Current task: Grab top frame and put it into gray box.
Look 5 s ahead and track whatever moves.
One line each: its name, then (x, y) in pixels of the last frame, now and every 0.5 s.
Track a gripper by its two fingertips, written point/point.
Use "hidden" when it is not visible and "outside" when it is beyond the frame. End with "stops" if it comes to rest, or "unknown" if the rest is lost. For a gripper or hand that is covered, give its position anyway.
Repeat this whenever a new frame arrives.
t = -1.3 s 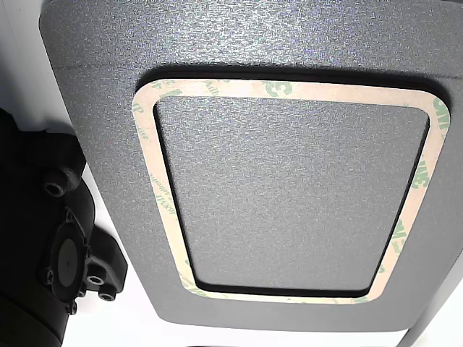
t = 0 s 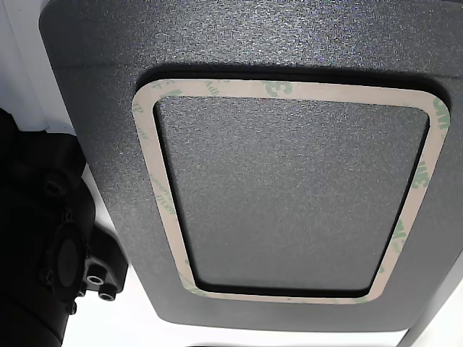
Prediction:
black robot gripper: outside outside outside outside outside outside (386, 160)/(462, 184) (383, 155)/(455, 177) (379, 150)/(447, 170) (390, 148)/(445, 167) (412, 150)/(447, 168)

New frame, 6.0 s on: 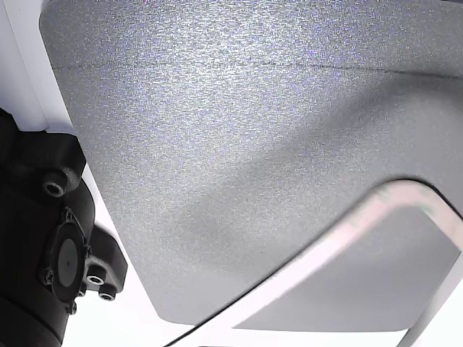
rectangular frame with adhesive backing: (383, 318) (367, 346) hidden hidden hidden hidden hidden hidden hidden hidden hidden

